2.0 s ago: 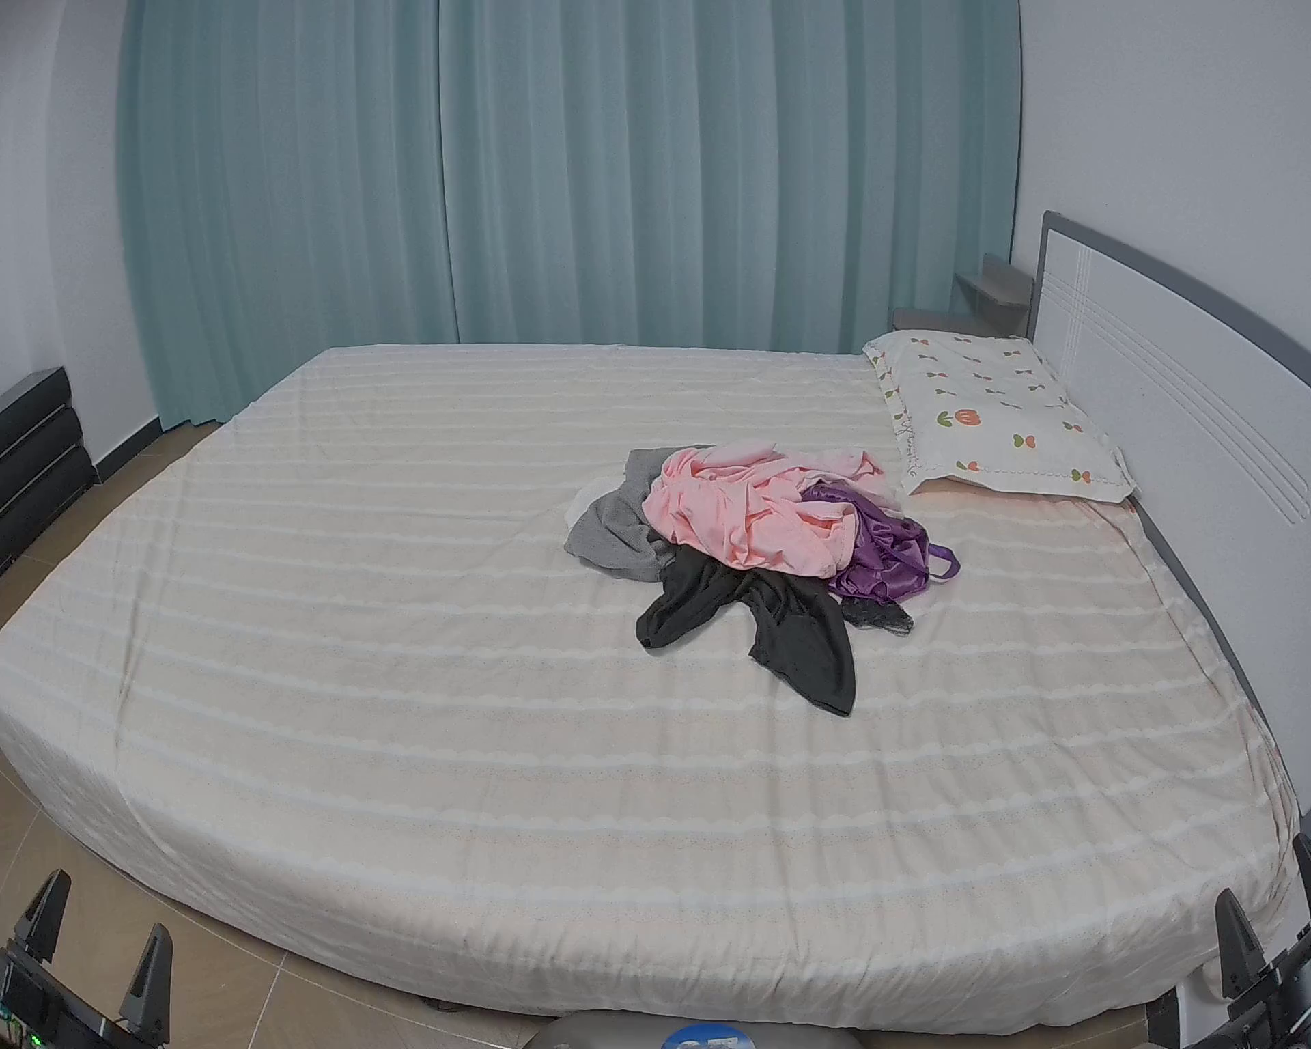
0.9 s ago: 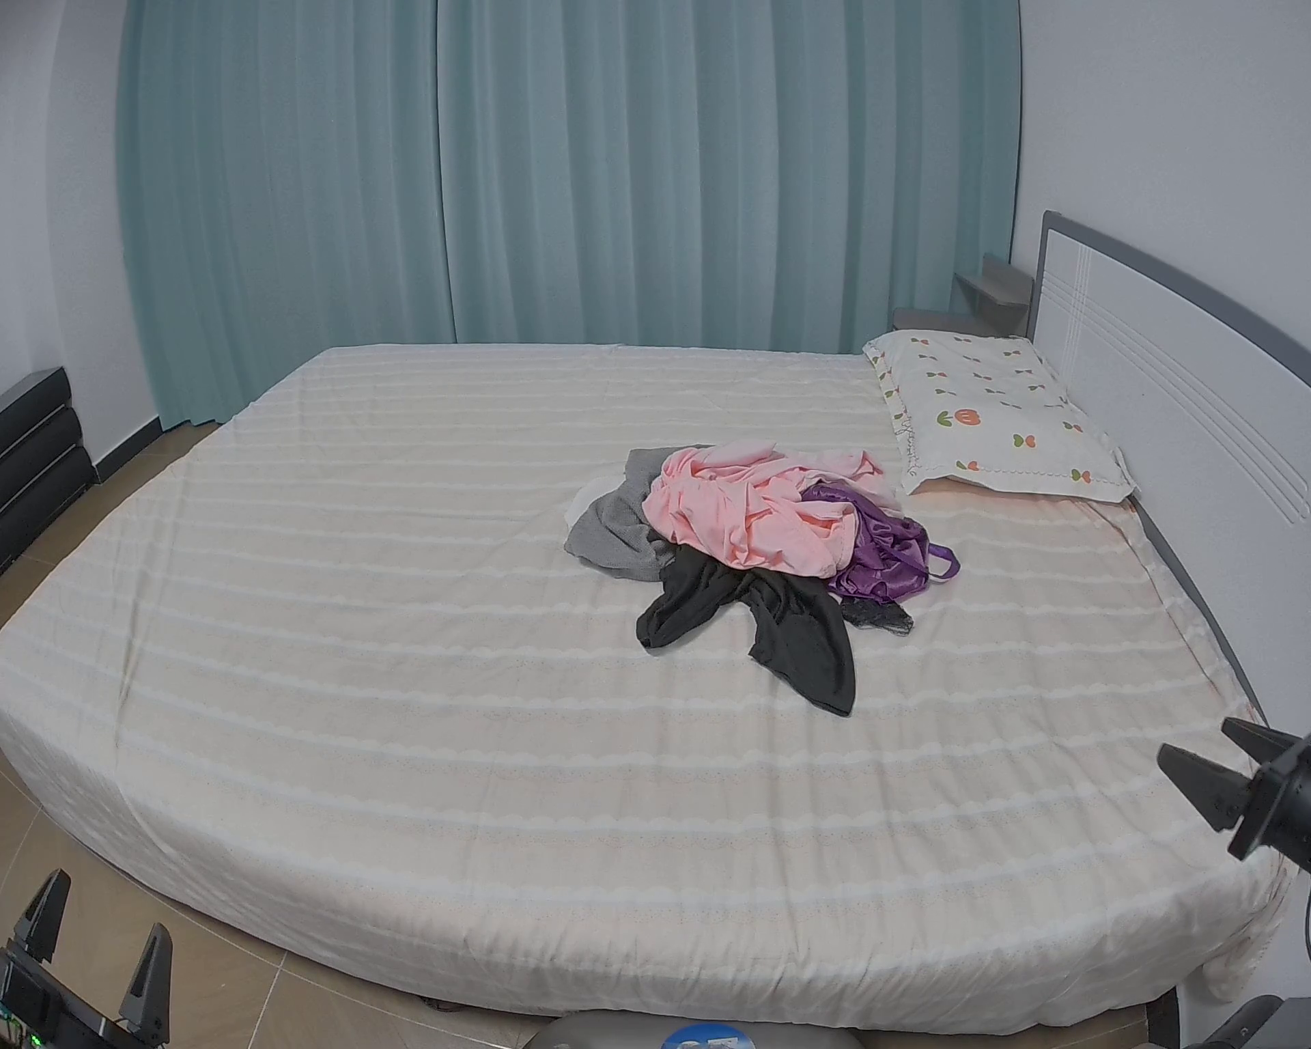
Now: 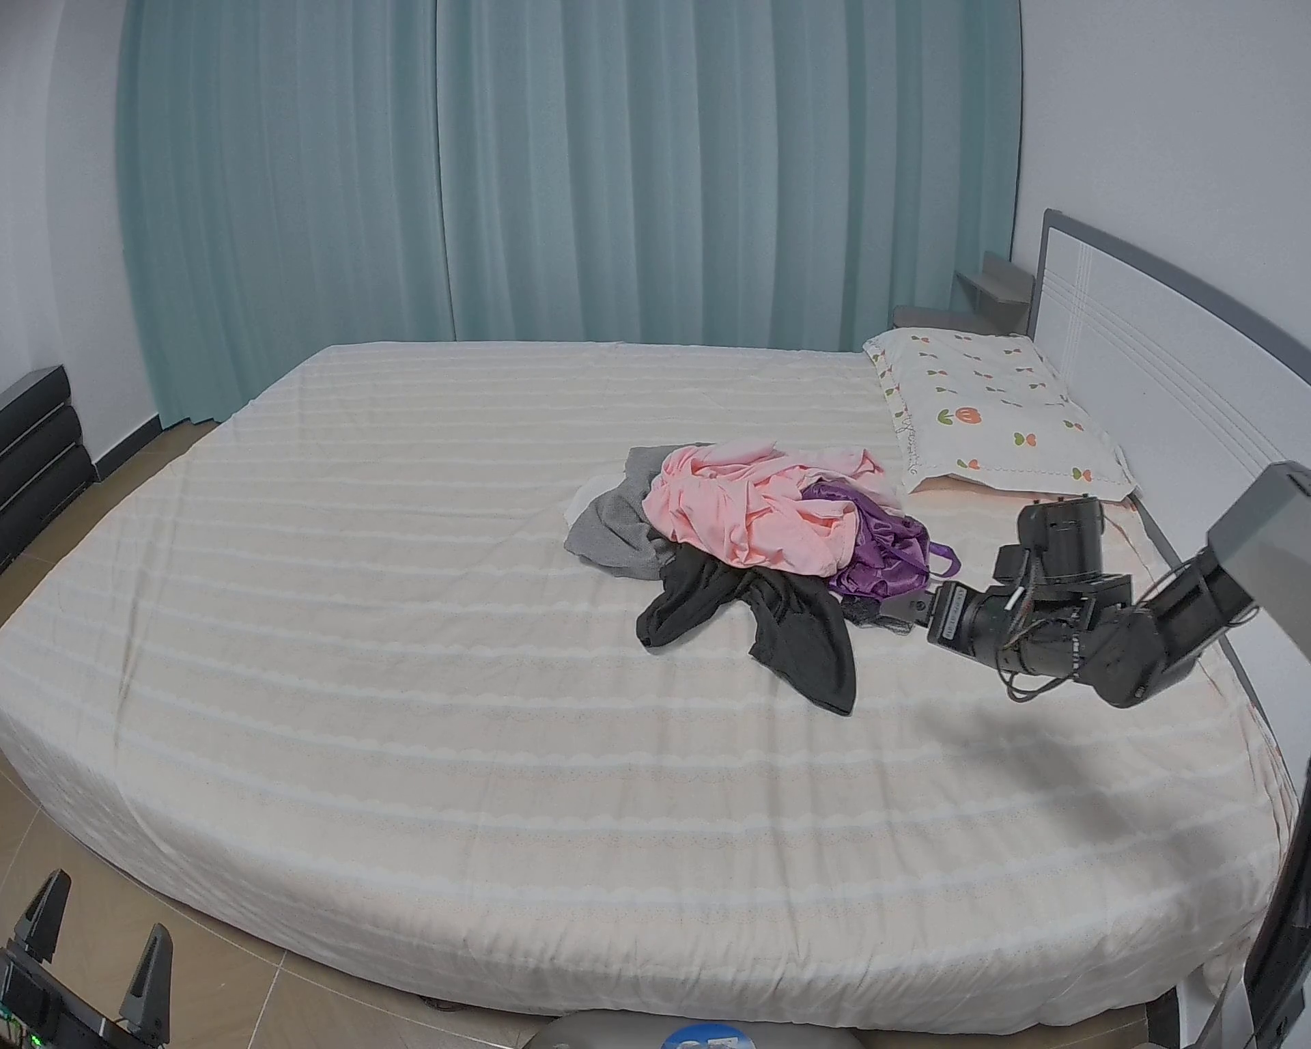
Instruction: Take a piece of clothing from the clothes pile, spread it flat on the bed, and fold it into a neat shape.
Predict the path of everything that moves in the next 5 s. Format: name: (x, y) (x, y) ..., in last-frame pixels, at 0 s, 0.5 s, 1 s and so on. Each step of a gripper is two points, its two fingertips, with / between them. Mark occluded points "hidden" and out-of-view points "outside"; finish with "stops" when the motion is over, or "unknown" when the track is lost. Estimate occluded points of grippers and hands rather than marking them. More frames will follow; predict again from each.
black T-shirt: (758, 598) (758, 598) (758, 598) (758, 598) (768, 613) (787, 616) (826, 619) (856, 619) (862, 619) stops
robot's left gripper: (66, 873)/(159, 926) (66, 874)/(159, 926) (66, 873)/(159, 926) (66, 874)/(159, 926) (66, 873)/(159, 926) (66, 873)/(159, 926) (70, 874)/(164, 931) (28, 830)/(108, 885) (141, 759)/(228, 824) (316, 747)/(413, 792) (483, 731)/(583, 757)
robot's right gripper: (886, 610)/(957, 640) (825, 645)/(890, 673) (794, 659)/(857, 689) (820, 677)/(824, 679) (852, 686)/(856, 689) (898, 638)/(902, 641) (928, 524)/(931, 528) (953, 478)/(956, 482) (967, 473)/(970, 478) (974, 476)/(976, 481) (985, 464)/(988, 469)

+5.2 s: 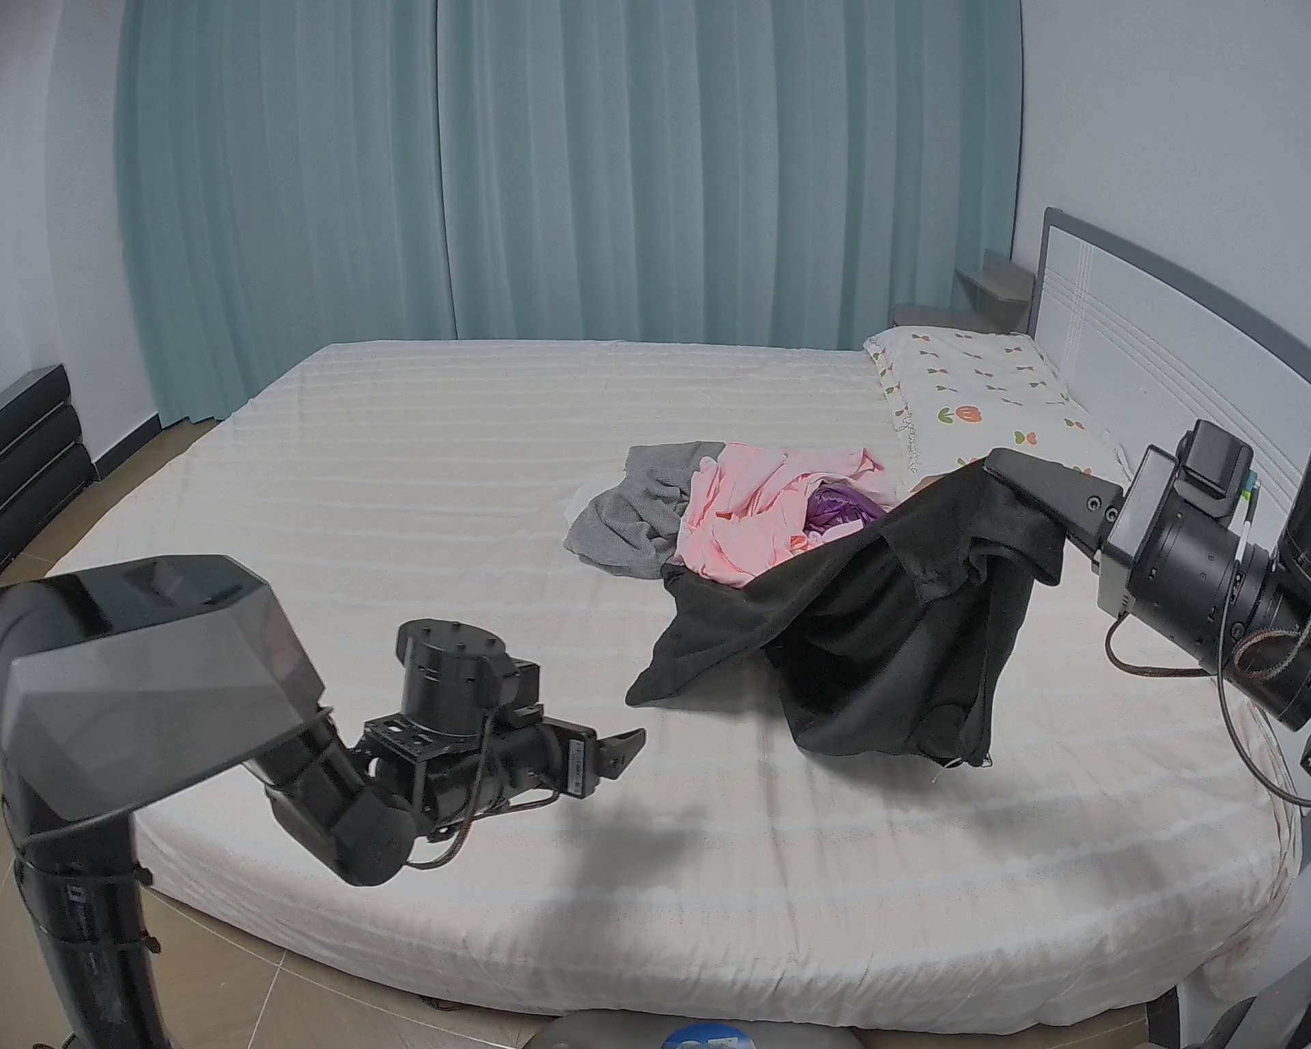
black T-shirt: (873, 619) (874, 618) (876, 617) (867, 639) (854, 666) (813, 615) (733, 604) (717, 717) (720, 717) (727, 716) (741, 712)
pink garment: (774, 516) (774, 518) (774, 520) (775, 525) (776, 531) (772, 531) hidden (773, 530) (774, 524) (786, 519) (815, 516)
robot's left gripper: (539, 707)/(636, 730) (612, 684)/(703, 703) (641, 667)/(728, 683) (679, 671)/(684, 671) (605, 642)/(610, 641) (484, 503)/(489, 500) (413, 490)/(418, 486) (497, 636)/(502, 632) (504, 698)/(509, 695) (504, 701)/(509, 697) (501, 684)/(506, 680)
robot's right gripper: (994, 461)/(996, 466) (1002, 457)/(1004, 462) (1002, 455)/(1004, 460) (1001, 465)/(1003, 470) (988, 495)/(991, 500) (982, 342)/(985, 347) (954, 359)/(957, 364) (886, 538)/(890, 542) (889, 617)/(893, 621) (897, 619)/(901, 623) (898, 597)/(901, 601)

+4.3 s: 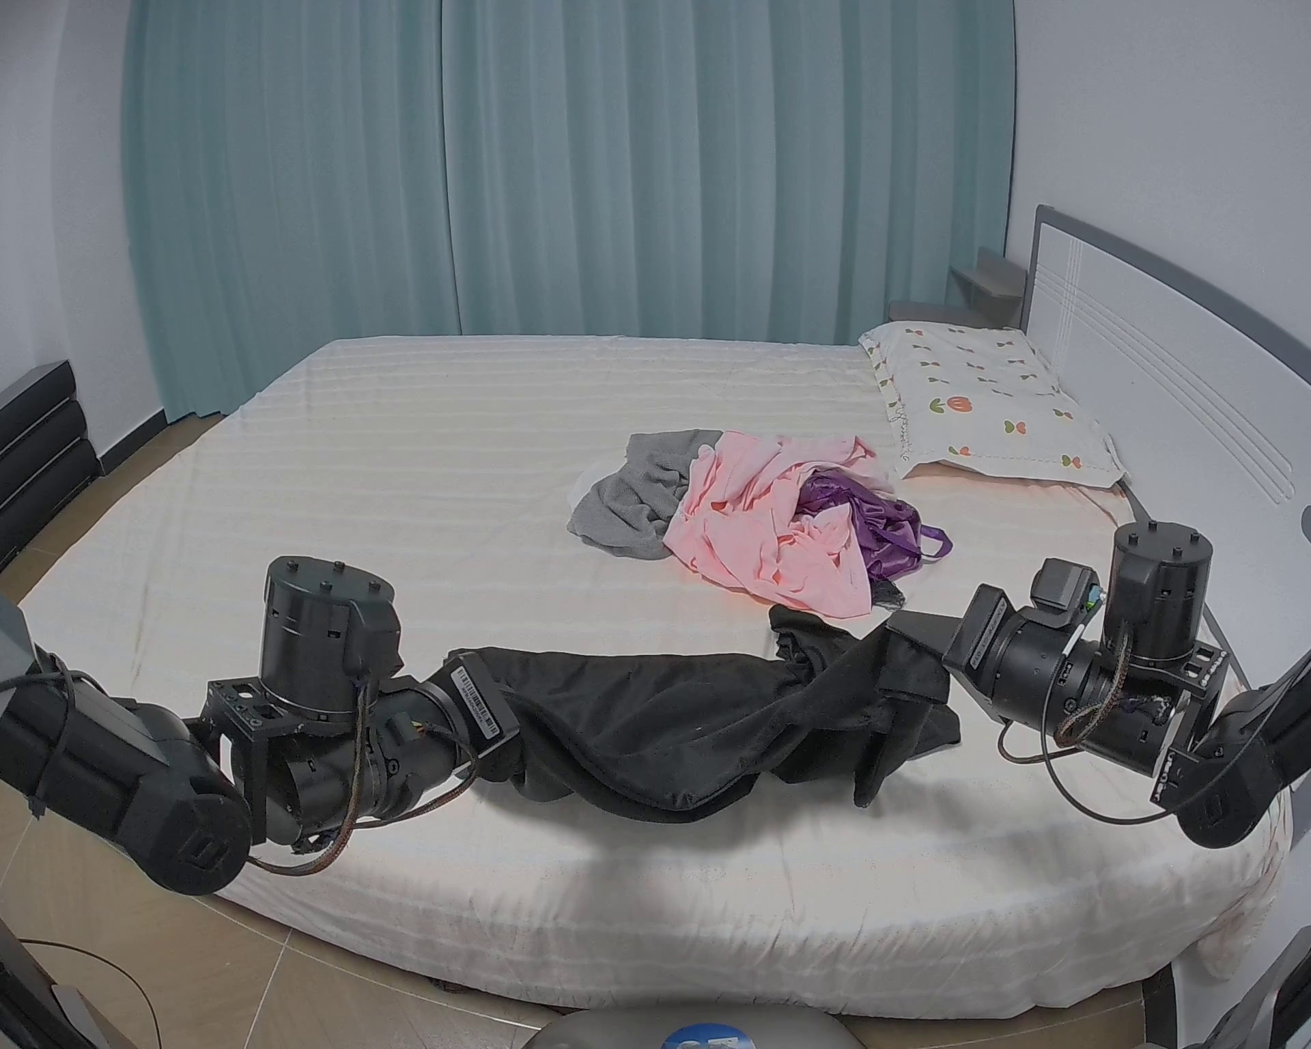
black T-shirt: (721, 717) (735, 713) (749, 709) (765, 708) (783, 711) (795, 715) (797, 717) (790, 714) (784, 711) (773, 682) (753, 584)
pink garment: (774, 520) (803, 517) (833, 514) (874, 512) (934, 510) (987, 508) (1039, 506) (1043, 502) (1047, 497) (1051, 494) hidden
robot's left gripper: (503, 704)/(508, 701) (502, 687)/(507, 683) (499, 680)/(504, 676) (495, 675)/(499, 671) (491, 673)/(496, 669) (482, 666)/(487, 661) (480, 664)/(485, 660) (470, 661)/(475, 657) (459, 674)/(463, 670) (384, 553)/(389, 547) (429, 353)/(434, 346)
robot's right gripper: (896, 622)/(899, 625) (898, 597)/(902, 601) (899, 593)/(903, 597) (901, 590)/(905, 594) (902, 588)/(905, 592) (904, 578)/(908, 582) (904, 582)/(907, 586) (924, 593)/(927, 597) (986, 600)/(989, 604) (1108, 428)/(1109, 433) (1129, 196)/(1131, 204)

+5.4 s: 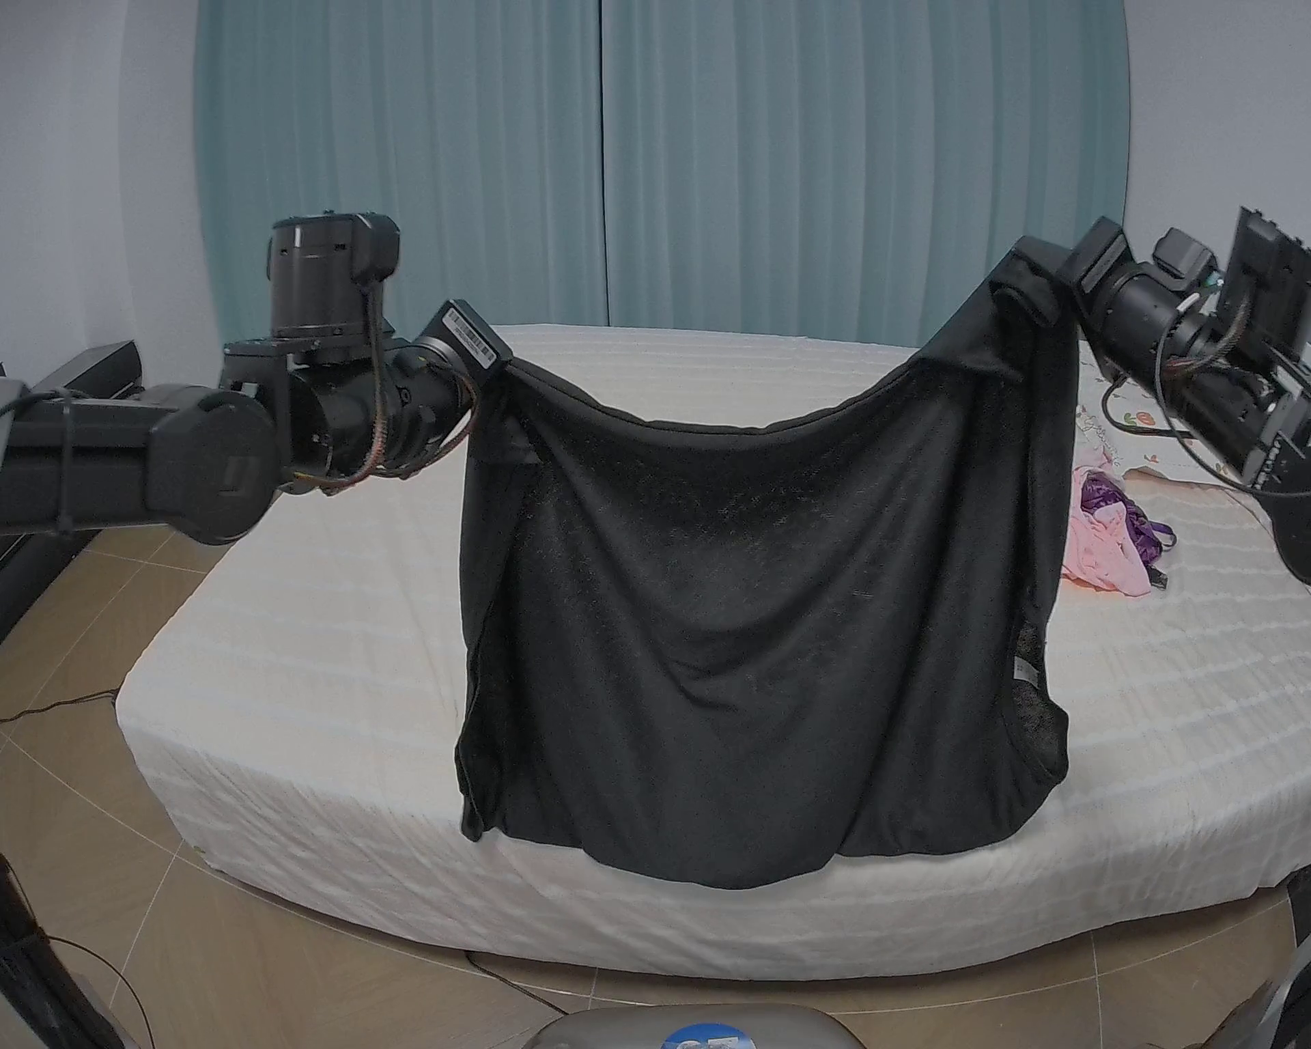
black T-shirt: (766, 617) (740, 712) (728, 756) (725, 766) (723, 779) stops
pink garment: (1069, 518) (1091, 543) (1100, 553) stops
robot's left gripper: (487, 378)/(492, 373) (522, 476)/(526, 472) (537, 550)/(541, 546) (527, 608)/(567, 570) (473, 605)/(529, 546) (464, 656)/(524, 599) (451, 710)/(511, 644) (457, 755)/(508, 674) (460, 774)/(510, 693) (459, 782)/(510, 703) (457, 783)/(508, 704)
robot's right gripper: (1019, 253)/(1022, 259) (940, 371)/(943, 375) (899, 481)/(903, 484) (852, 528)/(903, 564) (888, 523)/(944, 572) (901, 531)/(957, 579) (911, 579)/(967, 624) (914, 653)/(980, 682) (897, 684)/(966, 706) (885, 695)/(957, 706) (928, 671)/(1001, 676)

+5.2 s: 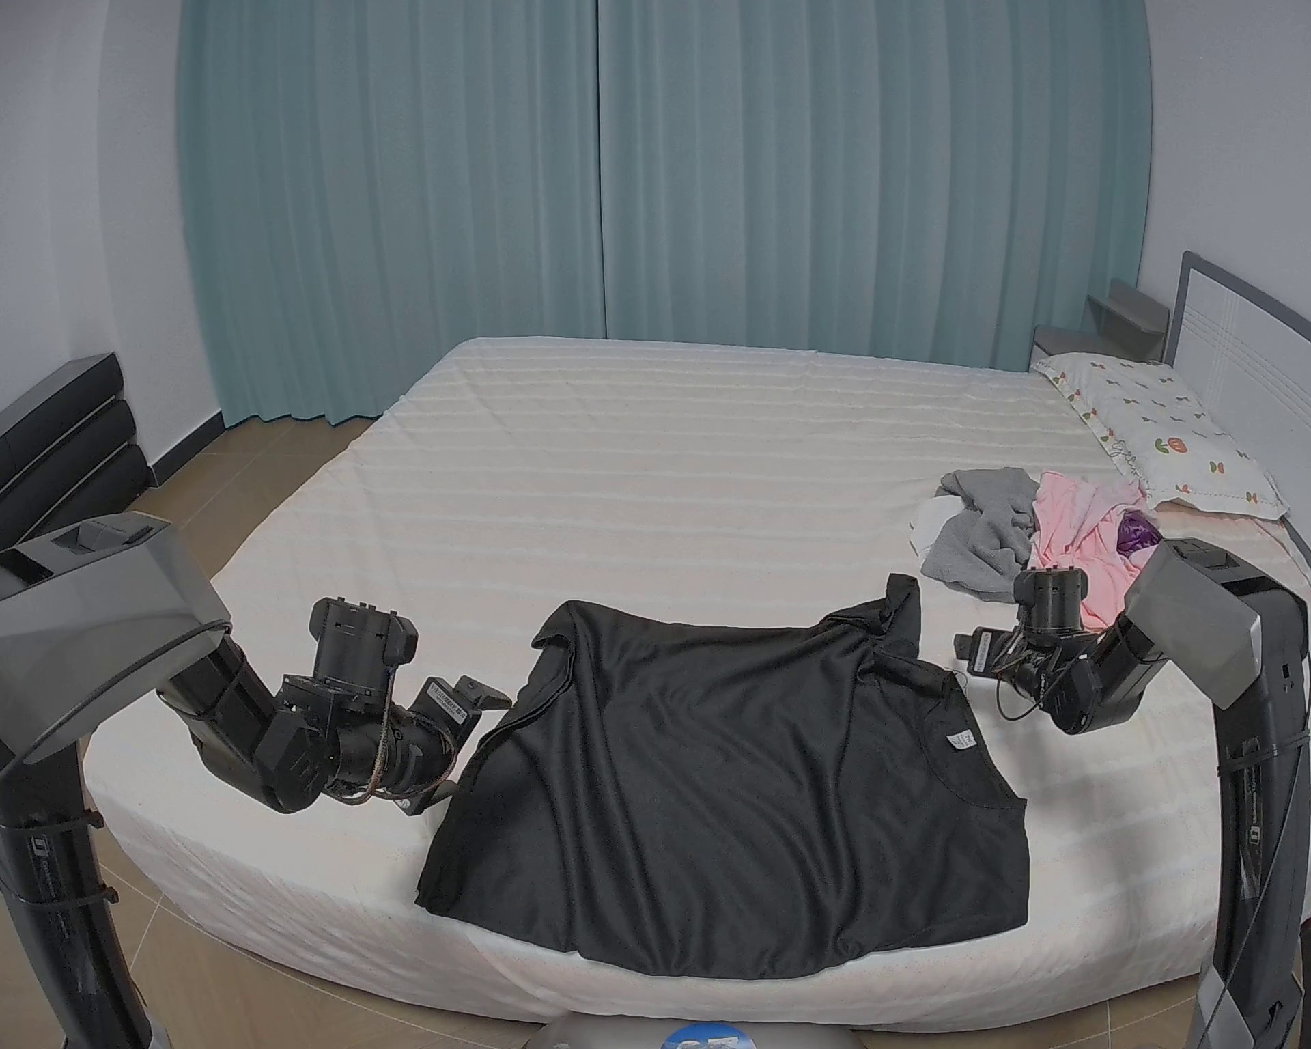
black T-shirt: (725, 781) (725, 781) (725, 781) (729, 774) (729, 774) (729, 774) (729, 774) (722, 763) (713, 755) stops
robot's left gripper: (455, 781)/(505, 702) (454, 780)/(504, 701) (452, 777)/(501, 697) (455, 727)/(503, 649) (474, 643)/(523, 573) (518, 657)/(572, 599) (545, 640)/(548, 637) (480, 602)/(483, 599) (428, 577)/(431, 574) (435, 579)/(437, 575) (411, 617)/(460, 554)
robot's right gripper: (961, 641)/(1030, 652) (926, 635)/(991, 656) (917, 664)/(936, 667) (965, 622)/(969, 624) (977, 622)/(980, 623) (966, 635)/(969, 637) (965, 636)/(969, 638) (969, 624)/(972, 626) (970, 594)/(977, 597) (939, 594)/(996, 630) (944, 624)/(998, 664)

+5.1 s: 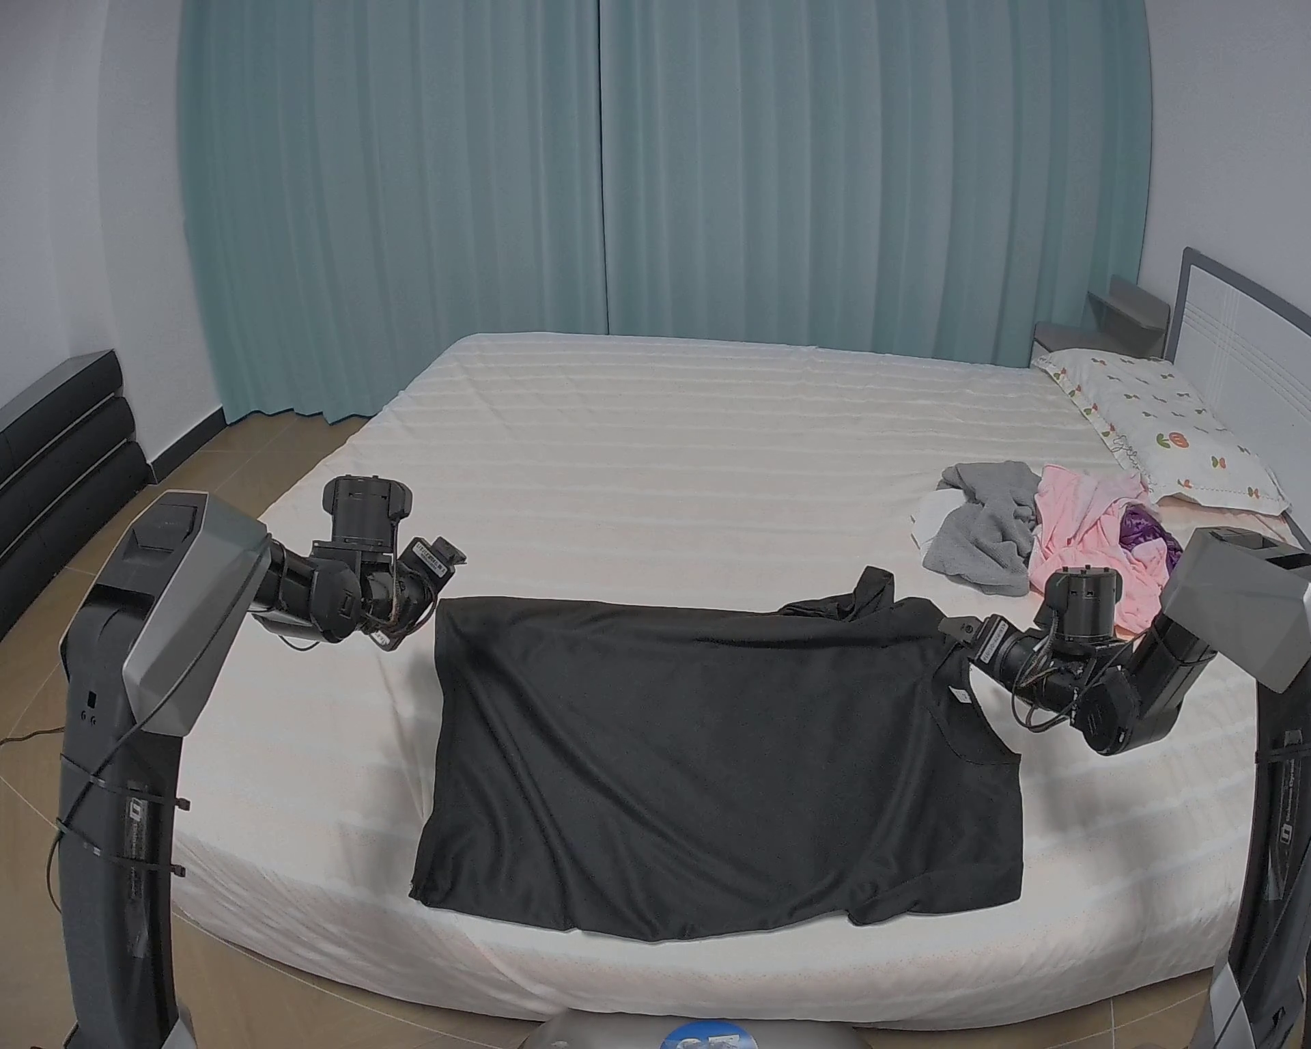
black T-shirt: (711, 758) (711, 758) (711, 752) (711, 731) (696, 729) (688, 738) (690, 719) stops
pink garment: (1100, 551) (1100, 551) (1098, 551) (1090, 541) (1082, 541) (1078, 545) (1071, 535) stops
robot's left gripper: (408, 623)/(458, 560) (394, 730)/(448, 662) (406, 807)/(462, 735) (412, 817)/(467, 743) (421, 820)/(477, 745) (419, 821)/(476, 746) (394, 833)/(460, 769) (367, 848)/(435, 792) (386, 839)/(451, 786) (406, 828)/(410, 825) (363, 834)/(367, 831)
robot's right gripper: (945, 628)/(999, 670) (956, 693)/(1010, 734) (954, 770)/(1007, 810) (947, 780)/(1001, 819) (947, 781)/(1001, 820) (947, 782)/(1001, 821) stops

